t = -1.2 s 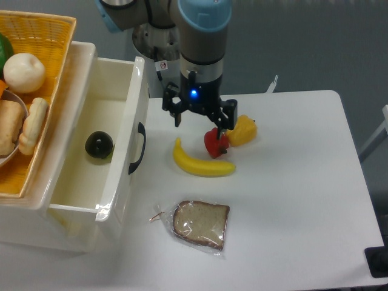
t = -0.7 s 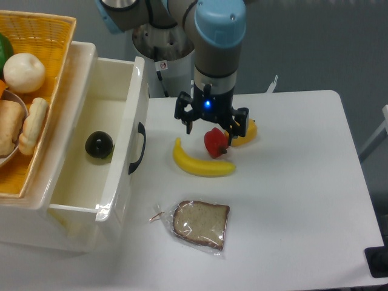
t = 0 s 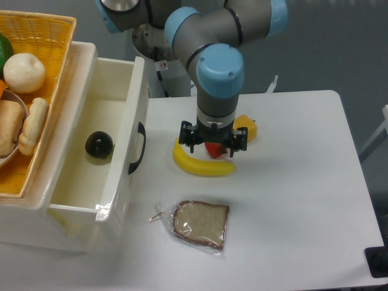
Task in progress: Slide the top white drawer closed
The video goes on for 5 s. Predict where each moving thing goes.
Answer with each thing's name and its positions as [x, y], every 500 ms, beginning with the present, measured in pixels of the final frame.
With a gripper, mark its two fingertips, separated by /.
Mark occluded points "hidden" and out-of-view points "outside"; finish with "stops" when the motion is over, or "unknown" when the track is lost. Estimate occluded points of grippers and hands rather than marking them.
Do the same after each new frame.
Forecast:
white drawer with black handle: [101, 139] [101, 139] [101, 139] [101, 139] [98, 138] [93, 137] [82, 137] [73, 136] [67, 136] [64, 135] [62, 135]
black ball: [99, 145] [99, 145] [99, 145] [99, 145] [97, 144] [92, 144] [82, 143] [72, 142] [66, 142] hidden hidden
gripper: [231, 153]/[195, 149] [206, 161]/[172, 156] [194, 161]/[160, 154] [192, 161]/[159, 153] [187, 161]/[153, 153] [182, 162]/[149, 153] [172, 164]/[139, 154] [163, 165]/[130, 154] [159, 165]/[126, 153] [155, 166]/[122, 154] [153, 166]/[120, 154]

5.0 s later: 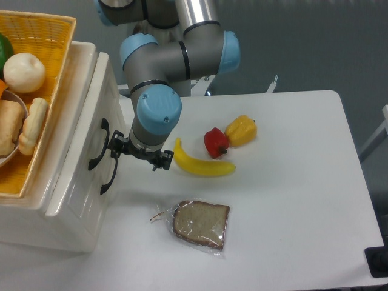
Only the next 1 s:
gripper: [153, 166]/[120, 154] [156, 168]/[123, 156] [206, 172]/[173, 158]

